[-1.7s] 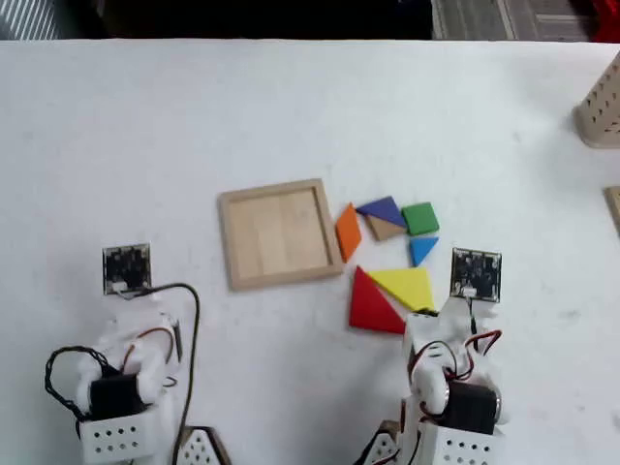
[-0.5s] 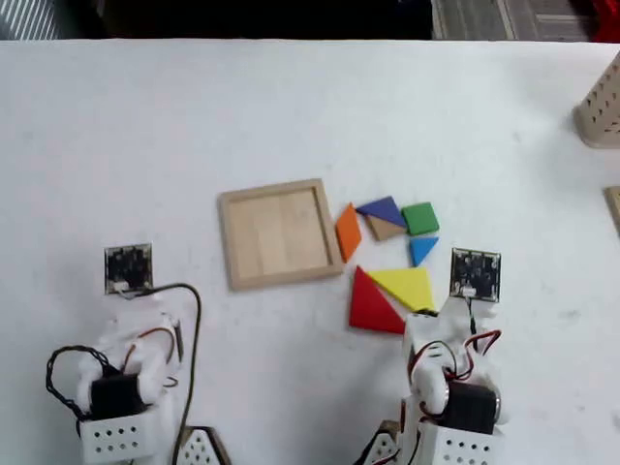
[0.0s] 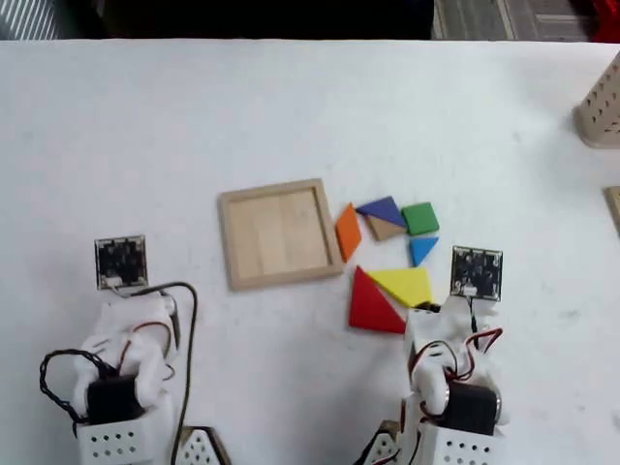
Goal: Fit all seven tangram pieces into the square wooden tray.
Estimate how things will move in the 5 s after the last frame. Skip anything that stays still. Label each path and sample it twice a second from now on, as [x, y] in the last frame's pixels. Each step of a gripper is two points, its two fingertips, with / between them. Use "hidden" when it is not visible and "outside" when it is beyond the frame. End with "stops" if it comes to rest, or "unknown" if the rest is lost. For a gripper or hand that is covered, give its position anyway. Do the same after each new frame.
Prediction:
left gripper: [150, 306]/[169, 303] [167, 298]/[195, 299] [185, 290]/[221, 296] [193, 282]/[238, 289] [168, 275]/[214, 270] [147, 268]/[196, 256] stops
right gripper: [415, 312]/[428, 308] [413, 311]/[426, 307] [410, 311]/[425, 307] [403, 313]/[419, 307] [376, 326]/[395, 314] [354, 338]/[379, 319] [351, 341]/[388, 313] [350, 339]/[392, 311] [349, 339]/[391, 309] [351, 336]/[392, 307] [353, 332]/[393, 304]

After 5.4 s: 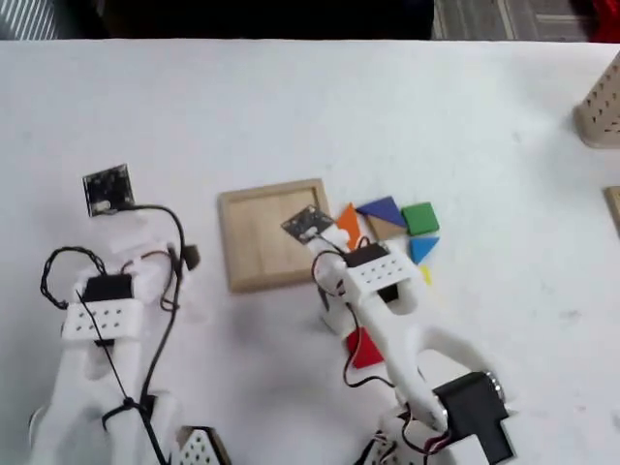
large red triangle: [373, 343] [378, 355] [378, 355] hidden hidden hidden [405, 317] [410, 321] [409, 324] [386, 321] [349, 302]
square wooden tray: [280, 233] [280, 233] [280, 233] [280, 233] [280, 233] [280, 233] [280, 233] [280, 233] [280, 233] [280, 233] [272, 220]
large yellow triangle: [410, 289] hidden [410, 289] [410, 289] [412, 286] [416, 281] [421, 275] [422, 271] [422, 271] hidden hidden
left gripper: [147, 268]/[196, 256] [147, 268]/[196, 256] [148, 268]/[196, 257] [148, 268]/[197, 259] [148, 268]/[197, 259] [148, 268]/[197, 259] [148, 268]/[197, 259] [148, 268]/[197, 259] [148, 268]/[197, 259] [148, 268]/[197, 259] [177, 267]/[225, 261]
right gripper: [356, 334]/[386, 312] [356, 332]/[383, 312] [360, 369]/[382, 334] [361, 388]/[373, 339] [369, 381]/[381, 334] [384, 360]/[400, 318] [400, 339]/[419, 302] [408, 343]/[420, 301] [409, 349]/[418, 302] [403, 335]/[408, 293] [391, 335]/[411, 292]

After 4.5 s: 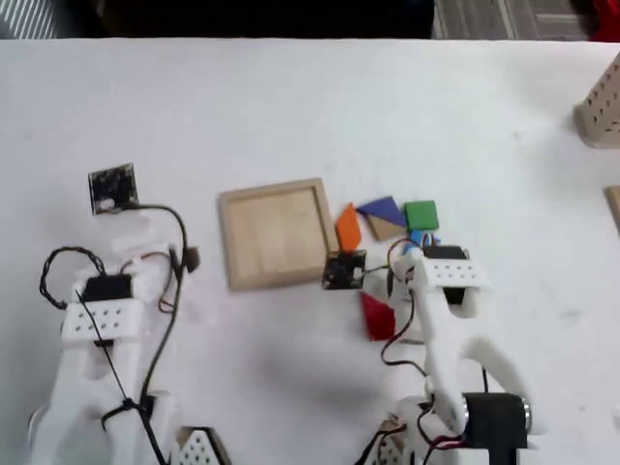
large red triangle: [386, 321] [349, 302] [312, 284] [305, 280] [307, 280] [303, 272] [294, 263] [284, 262] stops
square wooden tray: [280, 233] [272, 220] [263, 206] [262, 203] [262, 203] [262, 202] [260, 198] [256, 191] stops
left gripper: [148, 268]/[197, 259] [177, 267]/[225, 261] [205, 267]/[254, 263] [270, 288]/[321, 292] [288, 288]/[339, 291] [287, 275]/[325, 279] [279, 271]/[302, 275] [261, 275]/[278, 282] [172, 282]/[188, 281] [126, 274]/[171, 257] [118, 270]/[163, 252]
right gripper: [403, 335]/[408, 293] [391, 335]/[411, 292] [378, 335]/[414, 291] [397, 334]/[447, 305] [402, 334]/[453, 312] [402, 334]/[453, 312] [399, 334]/[450, 311] [393, 333]/[442, 308] [338, 328]/[362, 275] [290, 301]/[318, 246] [278, 293]/[298, 241]

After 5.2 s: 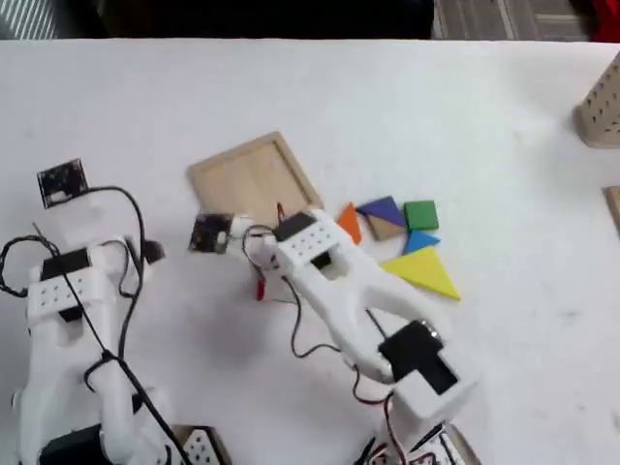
large red triangle: [282, 262] hidden [268, 260] [257, 273] [245, 287] [242, 290] [242, 289] [241, 289] [241, 287] [235, 294] [230, 302]
right gripper: [278, 295]/[290, 241] [284, 284]/[287, 240] [282, 275]/[285, 238] [273, 282]/[272, 245] [267, 299]/[273, 254] [253, 313]/[270, 265] [243, 316]/[263, 270] [241, 313]/[262, 269] [233, 309]/[252, 267] [228, 306]/[242, 267] [228, 310]/[236, 272]

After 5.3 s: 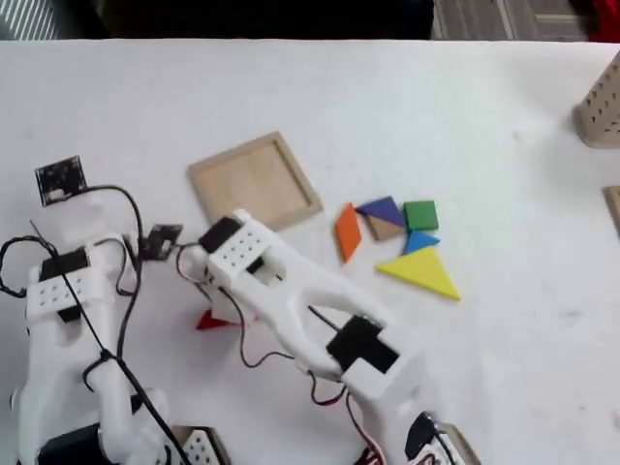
large red triangle: [231, 304] [231, 303] [231, 300] [230, 298] [229, 297] [226, 293] [225, 291] [219, 291] [209, 292] [200, 290] [194, 289]
left gripper: [113, 267]/[157, 247] [113, 267]/[157, 247] [111, 267]/[154, 245] [84, 270]/[125, 244] [49, 277]/[87, 246] [14, 293]/[47, 257] stops
right gripper: [231, 320]/[234, 278] [229, 326]/[238, 280] [226, 326]/[238, 279] [227, 323]/[241, 278] [226, 319]/[245, 277] [220, 311]/[247, 276] [217, 306]/[245, 274] [211, 306]/[238, 273] [204, 310]/[227, 274] [198, 309]/[221, 273] [231, 310]/[256, 268]

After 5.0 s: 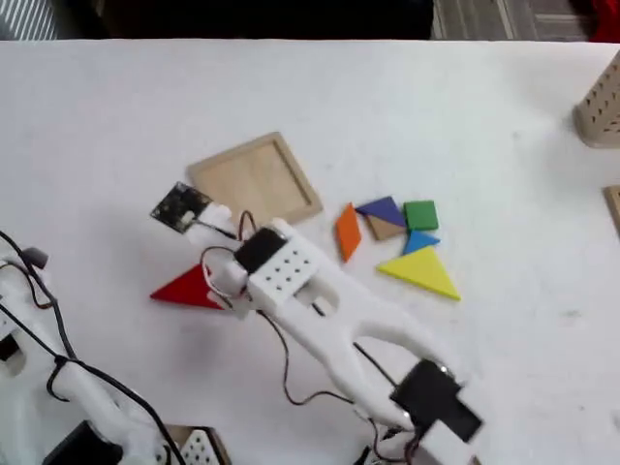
large red triangle: [194, 289] [194, 289] [194, 289] [194, 289] [193, 279] [187, 281] [176, 292] [171, 295] [170, 294] [170, 294] [164, 285]
left gripper: [12, 294]/[43, 256] [0, 308]/[17, 268] outside outside outside outside outside outside outside outside outside
right gripper: [231, 310]/[256, 268] [190, 299]/[231, 253] [187, 316]/[212, 253] [192, 318]/[210, 252] [187, 307]/[194, 253] [187, 304]/[184, 256] [189, 302]/[181, 262] [196, 308]/[190, 264] [206, 312]/[205, 262] [178, 321]/[174, 268] [168, 310]/[161, 263]

